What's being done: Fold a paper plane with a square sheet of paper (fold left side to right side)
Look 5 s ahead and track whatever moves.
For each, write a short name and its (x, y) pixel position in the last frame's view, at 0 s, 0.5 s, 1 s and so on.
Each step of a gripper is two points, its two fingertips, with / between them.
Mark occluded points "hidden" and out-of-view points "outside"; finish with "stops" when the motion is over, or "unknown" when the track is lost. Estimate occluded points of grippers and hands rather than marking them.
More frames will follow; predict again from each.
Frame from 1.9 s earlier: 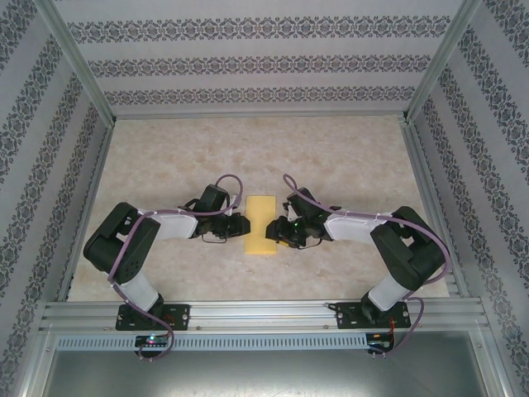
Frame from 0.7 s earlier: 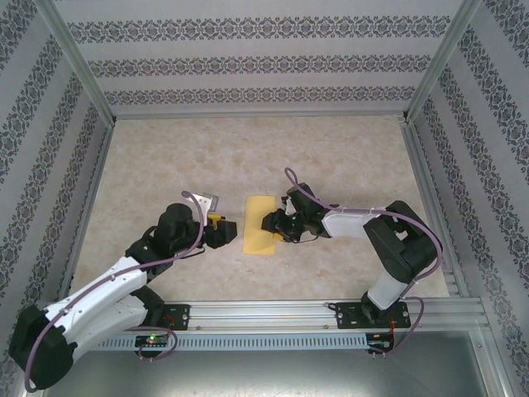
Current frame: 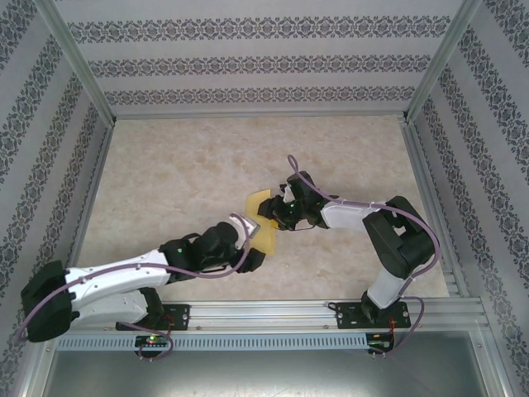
robot's left gripper: (247, 240)/(263, 253) (261, 241)/(279, 257) (261, 241)/(271, 251) (267, 244)/(267, 245) (263, 243)/(264, 243) (252, 237)/(253, 238) (248, 232)/(249, 232) stops
robot's right gripper: (258, 215)/(265, 221) (255, 211)/(263, 218) (255, 211)/(263, 218) (256, 212)/(263, 219) (257, 205)/(268, 214) (274, 194)/(281, 198) (270, 239)/(270, 239) (272, 248)/(272, 248) stops

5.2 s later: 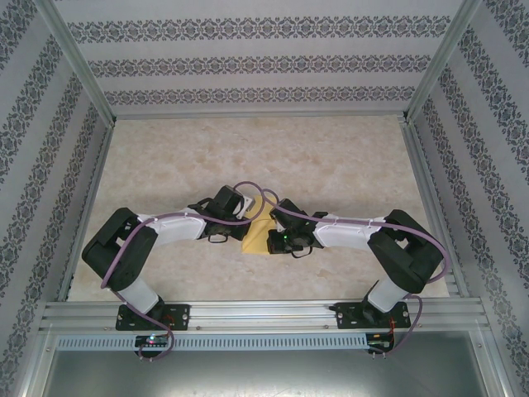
robot's left gripper: (246, 227)/(247, 228) (247, 226)/(248, 226) (246, 226)/(247, 226) (247, 227)/(248, 227) (248, 227)/(248, 227) (248, 227)/(248, 227) (249, 227)/(249, 228) (249, 228)/(250, 228) (245, 216)/(251, 219) (257, 243)/(260, 243) (257, 245)/(260, 245)
robot's right gripper: (271, 248)/(271, 248) (271, 248)/(271, 248) (272, 249)/(272, 249) (274, 244)/(274, 244) (270, 230)/(270, 230) (259, 223)/(259, 223) (261, 227)/(261, 227) stops

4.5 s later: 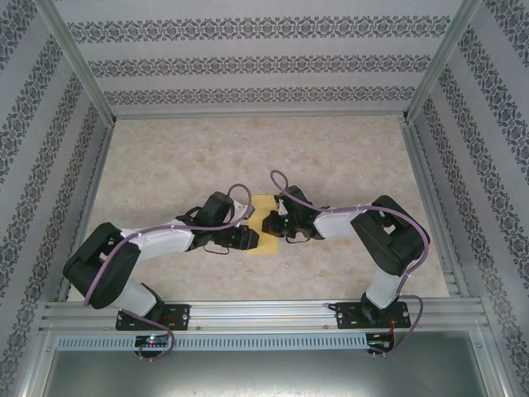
robot's left gripper: (257, 242)/(260, 243) (257, 245)/(260, 245) (253, 246)/(256, 247) (252, 249)/(254, 249) (245, 256)/(247, 256) (249, 248)/(251, 248) stops
robot's right gripper: (264, 229)/(264, 229) (264, 229)/(264, 229) (264, 229)/(264, 229) (264, 229)/(264, 229) (264, 229)/(264, 229) (264, 229)/(264, 229) (264, 229)/(264, 229) (257, 234)/(257, 234) (255, 240)/(255, 240) (257, 239)/(257, 239) (267, 230)/(267, 230)

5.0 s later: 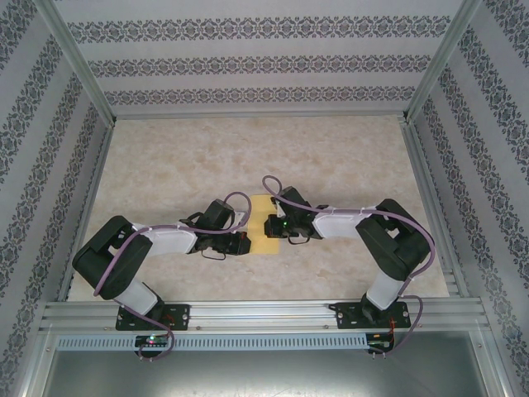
robot's left gripper: (250, 249)/(250, 249) (250, 248)/(250, 248) (250, 248)/(250, 248) (251, 243)/(252, 243) (259, 242)/(260, 242) (260, 242)/(261, 242) (256, 245)/(256, 245) (242, 243)/(247, 243) (241, 230)/(253, 229) (253, 221)/(255, 221) (249, 218)/(249, 218)
robot's right gripper: (268, 230)/(268, 230) (279, 223)/(279, 223) (271, 224)/(271, 224) (268, 231)/(268, 231) (268, 230)/(268, 230) (269, 230)/(269, 230) (269, 231)/(269, 231) (270, 224)/(273, 224) (288, 213)/(306, 218) (284, 215)/(300, 219) (265, 219)/(280, 223)

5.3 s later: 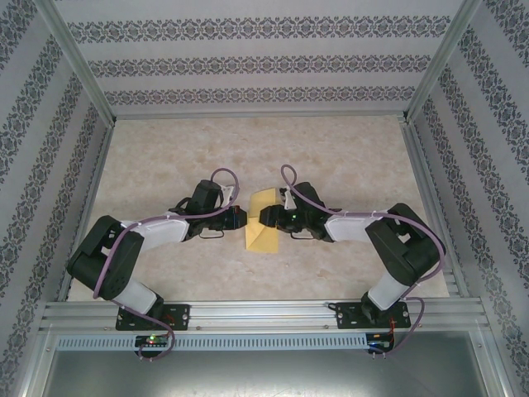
yellow folded paper: (262, 220) (268, 216) (275, 156) (261, 156) (257, 156) (259, 160) (249, 187) (233, 201) (238, 216) (245, 219) (252, 219)
robot's left gripper: (247, 219)/(248, 219) (230, 206)/(250, 206) (237, 187)/(251, 185) (244, 172)/(252, 172) (249, 169)/(252, 169) (249, 170)/(249, 171) (246, 197)/(246, 197) (226, 213)/(226, 214) (240, 224)/(241, 224) (258, 223)/(265, 227) (260, 215)/(278, 219)
robot's right gripper: (259, 219)/(268, 222) (270, 209)/(270, 209) (282, 161)/(282, 161) (269, 163)/(269, 163) (266, 163)/(266, 163) (268, 165)/(268, 165) (307, 176)/(321, 177) (341, 190)/(373, 194) (347, 195)/(379, 199) (345, 199)/(378, 201) (329, 201)/(358, 202)

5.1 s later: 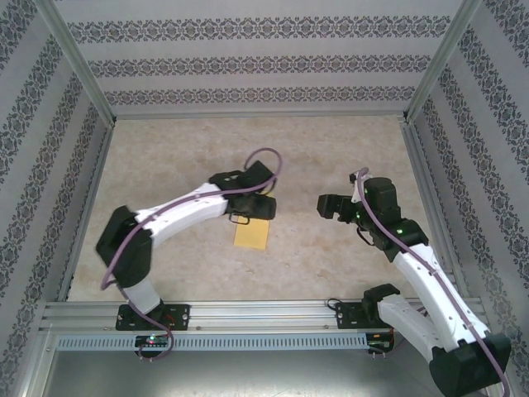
robot's left gripper: (250, 210)/(269, 212) (222, 223)/(240, 218) (231, 228)/(246, 221) (236, 226)/(247, 220) (241, 225)/(247, 222) (246, 224)/(247, 224) (247, 228)/(247, 228) (247, 230)/(248, 230) (242, 232)/(245, 230) (244, 214)/(248, 212) (261, 211)/(263, 210)
robot's right gripper: (322, 200)/(349, 202) (265, 206)/(286, 206) (251, 194)/(267, 195) (252, 198)/(269, 199) (252, 198)/(269, 199) (264, 197)/(284, 191) (255, 261)/(271, 239) (246, 252)/(255, 238) (254, 241)/(254, 241) (260, 246)/(260, 246) (260, 248)/(260, 248)

